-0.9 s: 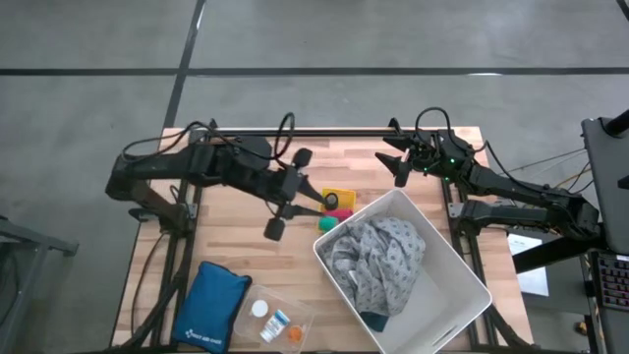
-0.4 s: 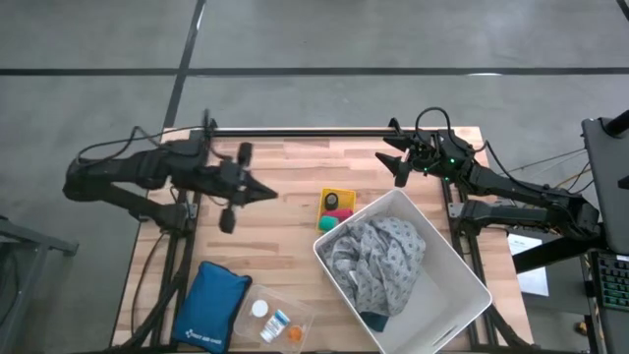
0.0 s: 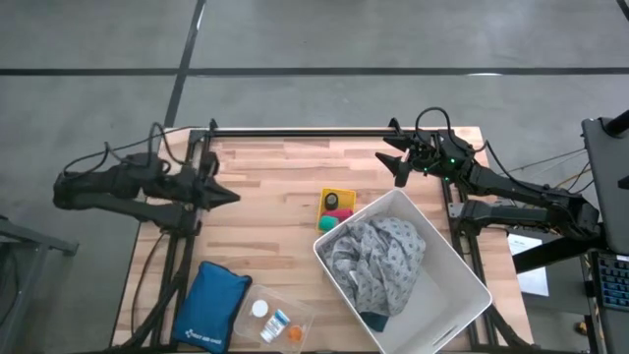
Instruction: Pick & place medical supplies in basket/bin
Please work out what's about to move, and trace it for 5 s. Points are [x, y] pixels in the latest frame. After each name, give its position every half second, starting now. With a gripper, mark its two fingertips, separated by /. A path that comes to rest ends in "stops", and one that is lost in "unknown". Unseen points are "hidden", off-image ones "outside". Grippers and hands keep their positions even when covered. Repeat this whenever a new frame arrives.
robot's left gripper: [242, 197]/[241, 197] [225, 199]/[225, 199] [235, 204]/[235, 204] [247, 213]/[247, 213] stops
robot's right gripper: [376, 153]/[383, 139] [376, 153]/[383, 139] [376, 153]/[383, 139] [376, 154]/[383, 140] [376, 154]/[383, 140] [376, 154]/[383, 140] [376, 154]/[383, 140] [377, 155]/[385, 140] [402, 151]/[412, 136] [411, 160]/[419, 145] [408, 166]/[416, 153]

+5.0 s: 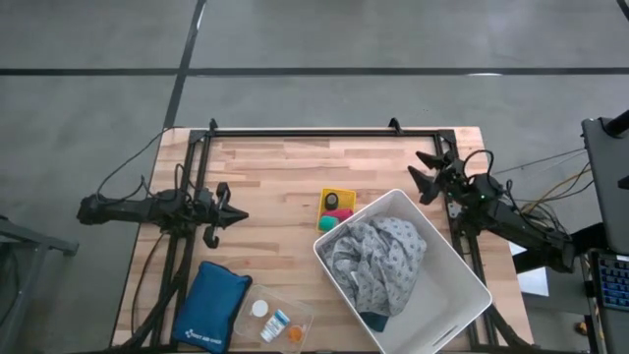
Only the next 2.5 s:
robot's right gripper: [408, 166]/[416, 153] [399, 181]/[405, 168] stops

